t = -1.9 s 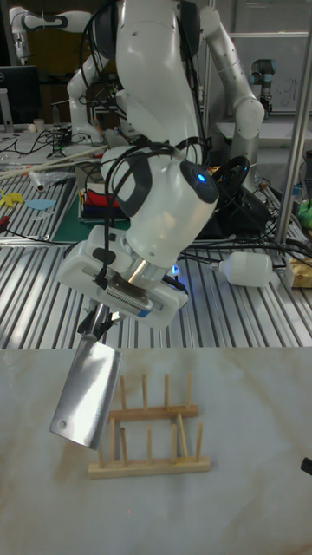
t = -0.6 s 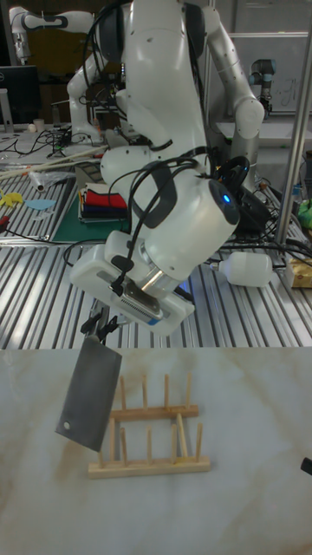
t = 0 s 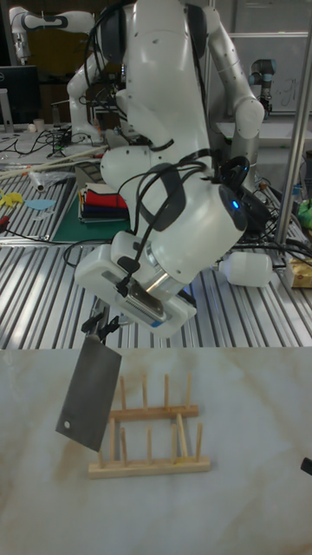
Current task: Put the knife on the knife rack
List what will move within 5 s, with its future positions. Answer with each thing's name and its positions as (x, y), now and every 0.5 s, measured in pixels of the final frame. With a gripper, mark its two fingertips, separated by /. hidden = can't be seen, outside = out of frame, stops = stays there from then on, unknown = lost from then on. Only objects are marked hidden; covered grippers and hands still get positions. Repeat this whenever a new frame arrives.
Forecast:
steel cleaver knife: (91, 386) (89, 387) (91, 387) (93, 387) (95, 387) (97, 385) (98, 382) (99, 380) (101, 377) stops
robot gripper: (84, 330)/(99, 338) (83, 330)/(99, 337) (85, 329)/(101, 337) (88, 329)/(103, 337) (89, 328)/(105, 336) (91, 327)/(106, 335) (93, 326)/(107, 334) (95, 324)/(109, 333) (97, 323)/(110, 332) stops

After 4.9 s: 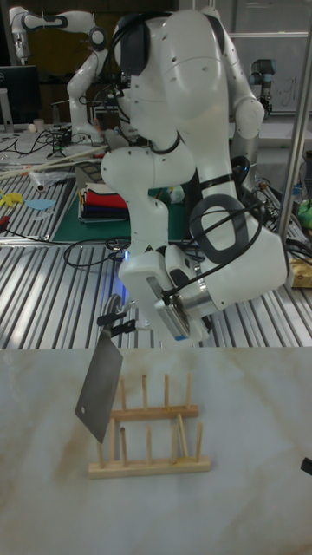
steel cleaver knife: (100, 377) (101, 377) (101, 377) (101, 377) (102, 378) (102, 379) (102, 381) (103, 382) (103, 383) (104, 385) (105, 387)
robot gripper: (98, 322)/(112, 333) (99, 323)/(112, 333) (100, 323)/(113, 334) (100, 324)/(113, 335) (101, 325)/(113, 337) (102, 327)/(114, 338) (102, 328)/(113, 339) (101, 330)/(113, 341) (101, 331)/(113, 342) (101, 333)/(113, 344) (102, 335)/(113, 346)

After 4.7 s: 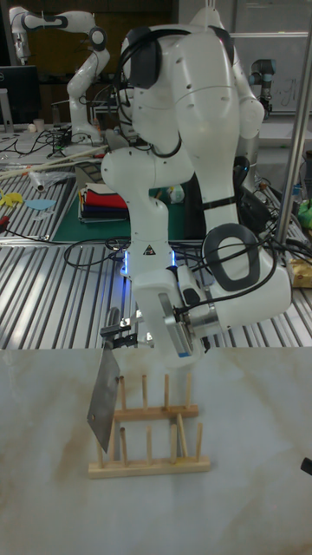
steel cleaver knife: (104, 385) (106, 389) (107, 393) (107, 394) (108, 397) (109, 399) (110, 401) (110, 403) (111, 404) (109, 404) (109, 405)
robot gripper: (101, 333)/(113, 344) (102, 337)/(113, 348) (102, 340)/(113, 351) (102, 341)/(114, 352) (103, 344)/(114, 354) (103, 347)/(114, 357) (103, 348)/(114, 358) (103, 350)/(114, 359) (103, 351)/(114, 360) (103, 351)/(114, 361) (104, 353)/(114, 363)

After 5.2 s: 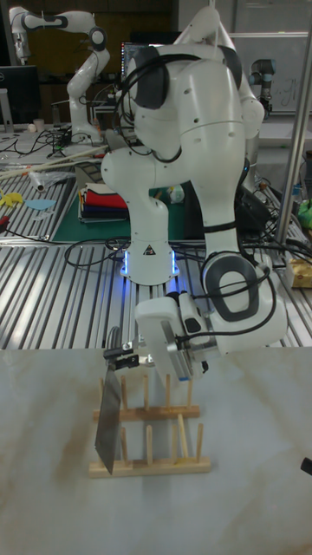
steel cleaver knife: (109, 406) (109, 408) (109, 410) (110, 409) (110, 407) (111, 406) (111, 407) (111, 407) (111, 408) (112, 412) (113, 416)
robot gripper: (104, 355)/(115, 365) (104, 357)/(115, 366) (104, 358)/(115, 368) (104, 357)/(115, 367) (104, 356)/(115, 365) (104, 356)/(115, 365) (104, 356)/(115, 365) (103, 357)/(115, 366) (103, 357)/(115, 367) (101, 353)/(115, 371) (98, 350)/(115, 375)

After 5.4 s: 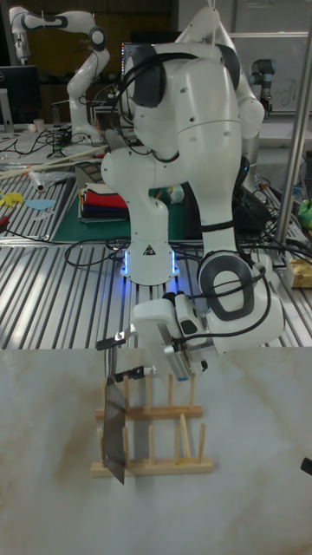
robot gripper: (97, 347)/(116, 378) (97, 348)/(120, 376) (97, 348)/(124, 374) (98, 345)/(132, 368) (99, 342)/(140, 362) (97, 340)/(142, 354) (94, 337)/(142, 346) (91, 334)/(142, 338) (88, 330)/(140, 333) (84, 326)/(137, 328) (83, 323)/(134, 324)

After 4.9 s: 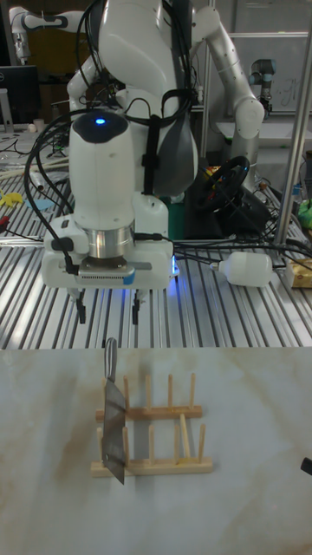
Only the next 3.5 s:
robot gripper: (82, 324)/(135, 325) (86, 322)/(131, 322) (89, 319)/(127, 320) (92, 317)/(124, 318) (96, 315)/(120, 315) (99, 312)/(116, 313) (102, 310)/(112, 311) (104, 309)/(110, 309)

